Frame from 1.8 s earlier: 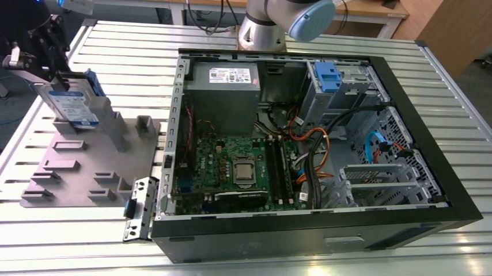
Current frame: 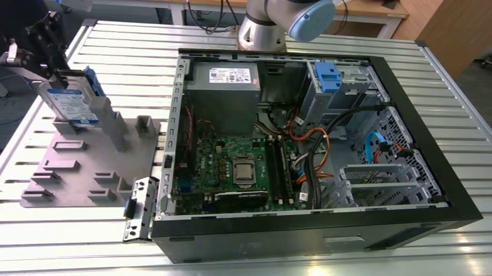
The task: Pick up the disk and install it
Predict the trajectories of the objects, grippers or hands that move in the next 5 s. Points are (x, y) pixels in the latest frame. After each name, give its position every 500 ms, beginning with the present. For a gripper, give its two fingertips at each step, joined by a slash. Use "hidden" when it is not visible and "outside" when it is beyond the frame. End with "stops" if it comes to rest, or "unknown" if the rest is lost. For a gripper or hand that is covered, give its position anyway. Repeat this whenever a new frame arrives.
hard disk in blue caddy: (74, 99) (73, 96) (71, 94) (70, 90) (68, 88) (67, 86) (66, 85) (65, 83) (61, 77) (58, 72) (53, 65)
black robot gripper: (62, 87)/(66, 77) (60, 84)/(64, 74) (58, 80)/(62, 71) (55, 77)/(59, 67) (53, 74)/(57, 64) (52, 72)/(56, 62) (51, 70)/(54, 60) (49, 68)/(53, 58) (44, 61)/(48, 51) (39, 54)/(43, 44) (33, 46)/(38, 36)

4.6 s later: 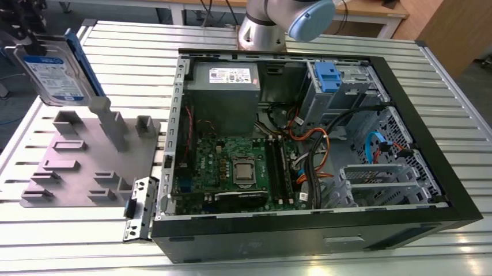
hard disk in blue caddy: (57, 71) (52, 64) (48, 56) (44, 50) (39, 43) (37, 39) (37, 38) (36, 37) (33, 31) (30, 26) (27, 21)
black robot gripper: (38, 53)/(42, 43) (32, 44)/(37, 34) (26, 36)/(31, 26) (21, 27)/(25, 17) (15, 19)/(20, 9) (13, 16)/(17, 6) (12, 15)/(17, 5) (12, 14)/(16, 4) outside outside outside

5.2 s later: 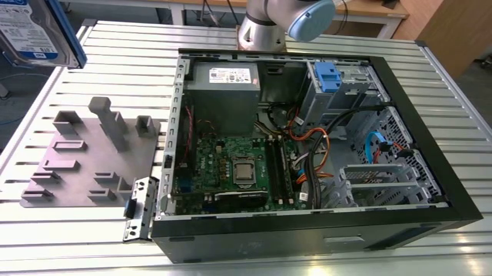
hard disk in blue caddy: (25, 18) (24, 16) (24, 15) (25, 15) (29, 15) (33, 16) (38, 16) (44, 17) (49, 17) (54, 17) (59, 17)

